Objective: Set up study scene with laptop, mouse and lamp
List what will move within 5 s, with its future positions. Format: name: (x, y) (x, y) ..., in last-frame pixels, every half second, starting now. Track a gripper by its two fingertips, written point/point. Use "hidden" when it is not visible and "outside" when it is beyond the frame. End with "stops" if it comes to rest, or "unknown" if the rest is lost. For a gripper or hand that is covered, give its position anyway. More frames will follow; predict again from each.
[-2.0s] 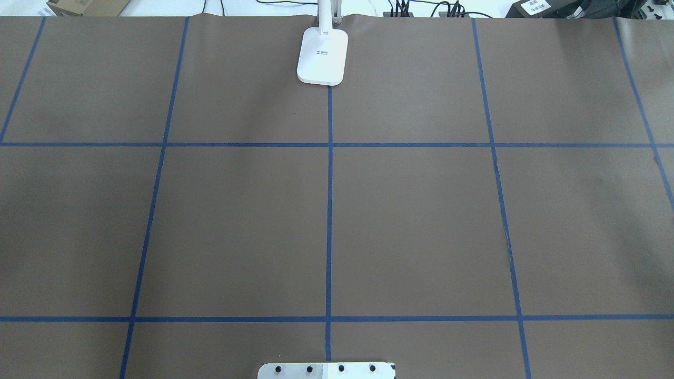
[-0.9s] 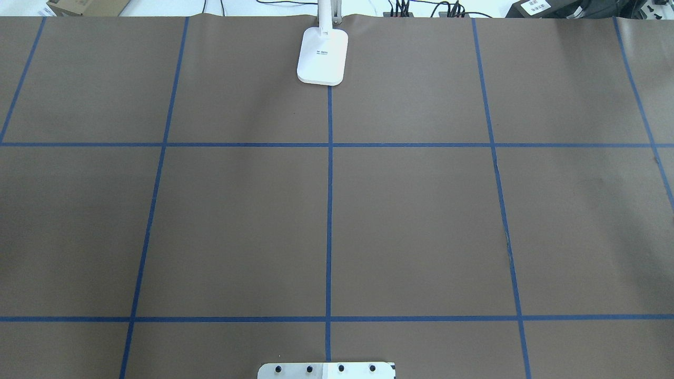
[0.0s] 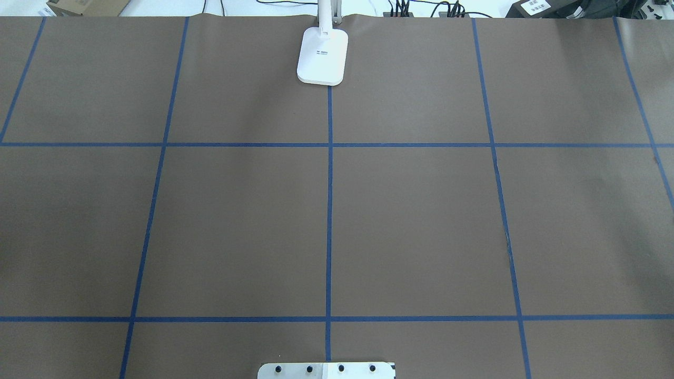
open gray laptop: hidden hidden hidden hidden hidden hidden hidden (270, 150) (280, 163) (285, 155) (294, 142)
robot's left gripper: outside outside outside outside outside (11, 39)/(13, 37) (154, 65)/(155, 62) (264, 87)/(264, 84) (270, 102)/(270, 100) (281, 97)/(281, 95) (295, 83)/(295, 80)

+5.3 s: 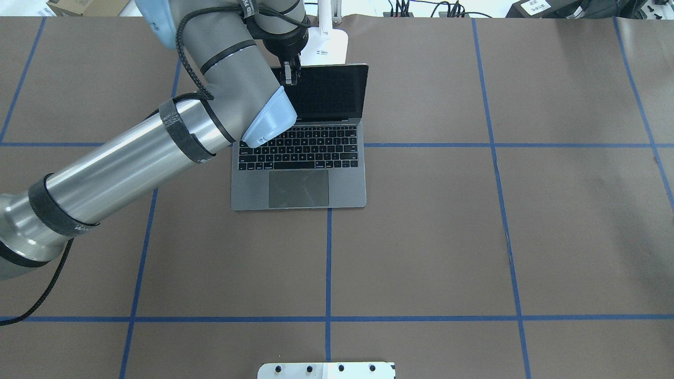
robot's left gripper: (295, 79)/(295, 77) (294, 84)/(295, 70) (267, 109)/(271, 67) (189, 149)/(213, 104) (91, 188)/(141, 159) (19, 189)/(79, 179) (1, 175)/(62, 167) (3, 170)/(64, 162) stops

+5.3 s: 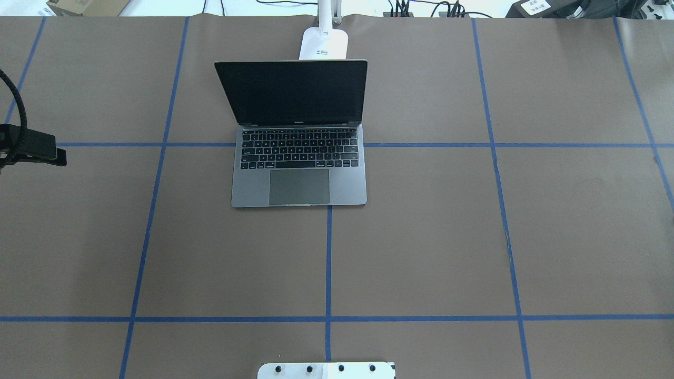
black mouse pad: hidden hidden hidden hidden hidden hidden hidden hidden hidden (668, 241) (609, 227)
robot's right gripper: outside outside outside outside outside outside outside outside outside outside (591, 181)/(591, 181)

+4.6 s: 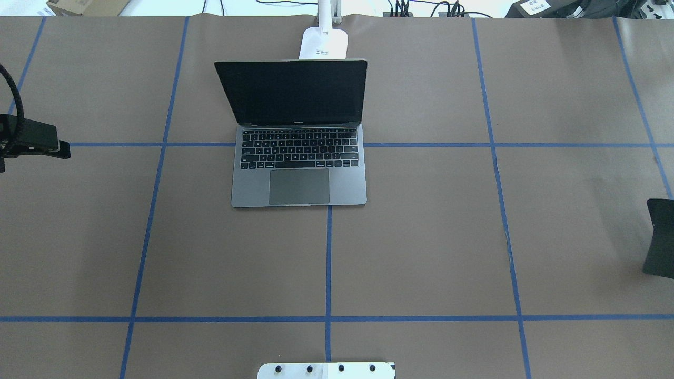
black mouse pad: (668, 241) (596, 224) (524, 207) (452, 192) (442, 193) (432, 193) stops
robot's left gripper: (4, 163)/(65, 151) (4, 165)/(65, 152) (4, 166)/(65, 152) (5, 165)/(66, 152) (6, 165)/(67, 152) (7, 163)/(68, 150) (7, 164)/(68, 150) (3, 169)/(64, 154) outside/(57, 166) outside/(35, 195) outside/(39, 207)
robot's right gripper: (672, 211)/(672, 211) (574, 177)/(574, 177) (490, 175)/(490, 175) (447, 157)/(447, 157) (427, 155)/(427, 156) (414, 132)/(427, 147) (417, 105)/(429, 124) (451, 108)/(464, 128) (506, 106)/(529, 129) (581, 105)/(614, 117) (613, 112)/(647, 110)

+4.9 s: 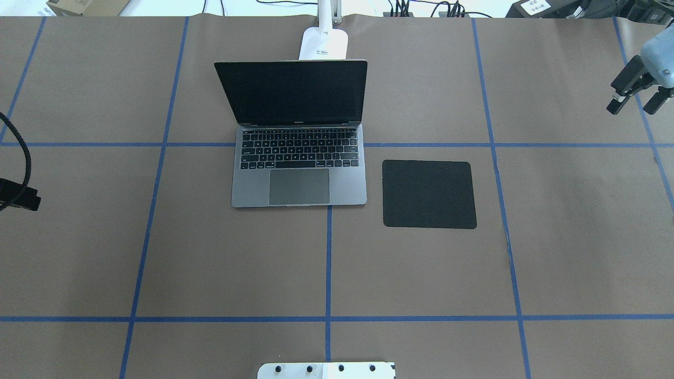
robot's left gripper: outside/(34, 205) outside/(33, 223) outside outside/(7, 306) outside/(20, 328) outside/(22, 351) outside/(22, 378) outside outside outside outside
robot's right gripper: (612, 112)/(646, 112) (613, 109)/(645, 106) (609, 104)/(642, 100) stops

